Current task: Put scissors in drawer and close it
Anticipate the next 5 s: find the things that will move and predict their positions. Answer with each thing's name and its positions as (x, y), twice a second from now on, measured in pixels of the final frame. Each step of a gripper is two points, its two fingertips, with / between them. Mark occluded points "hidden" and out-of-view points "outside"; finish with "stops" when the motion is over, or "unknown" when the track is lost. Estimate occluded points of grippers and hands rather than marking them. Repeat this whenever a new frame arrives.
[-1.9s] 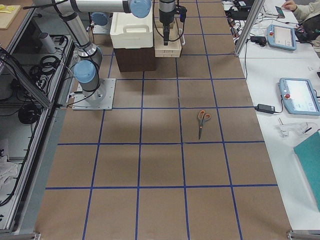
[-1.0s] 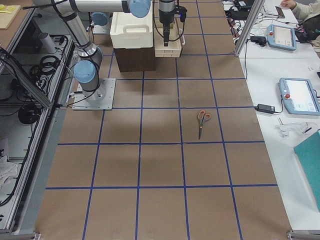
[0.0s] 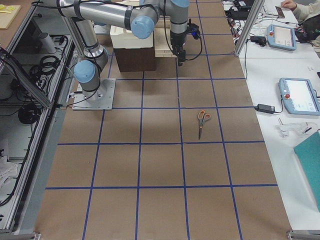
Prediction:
orange-handled scissors: (202, 122) (202, 122) (202, 122) (202, 122) (202, 122) (202, 122) (202, 122) (203, 122) (204, 119) (205, 116) (206, 113)
robot's right gripper: (175, 54)/(180, 64) (185, 83)/(196, 93) (191, 107)/(205, 114) (192, 118)/(207, 122) (193, 123)/(207, 126) (194, 124)/(208, 126) (193, 124)/(207, 125) (193, 125)/(206, 126) (197, 125)/(204, 126) (201, 121)/(205, 121) (203, 113)/(207, 113)

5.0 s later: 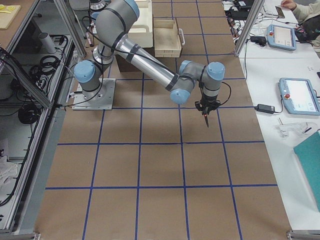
orange-handled scissors: (206, 113) (200, 85) (193, 57) (186, 40) (179, 34) (171, 29) (171, 34) (170, 39) stops
robot's right gripper: (203, 113)/(207, 113) (199, 88)/(204, 87) (192, 56)/(196, 56) (182, 35)/(186, 36) (174, 28)/(178, 28) (170, 30)/(173, 30) (167, 34)/(171, 34) (165, 34)/(174, 34) (164, 28)/(177, 30) (173, 28)/(179, 36) (179, 31)/(181, 40)

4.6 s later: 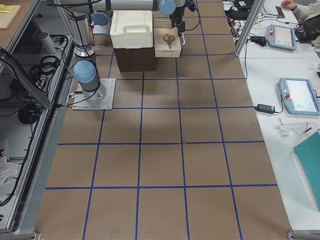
orange-handled scissors: (170, 41) (170, 41) (170, 41) (170, 41) (170, 41) (170, 41) (170, 41) (167, 40) (165, 40) (162, 40) (154, 40)
wooden drawer with white handle: (168, 38) (168, 38) (168, 38) (168, 38) (168, 38) (168, 38) (168, 38) (166, 38) (163, 38) (160, 38) (152, 38)
robot's left gripper: outside outside/(178, 1) (181, 6)/(184, 12) (187, 14)/(191, 20) (189, 21)/(192, 28) (190, 26)/(193, 33) (188, 32)/(190, 39) (184, 36)/(186, 43) (181, 37)/(183, 44) (176, 34)/(178, 41) (169, 33)/(170, 40)

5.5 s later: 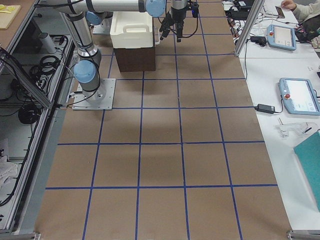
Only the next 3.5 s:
robot's left gripper: (160, 32)/(161, 39) (162, 31)/(163, 38) (175, 23)/(177, 30) outside/(176, 5) outside outside stops

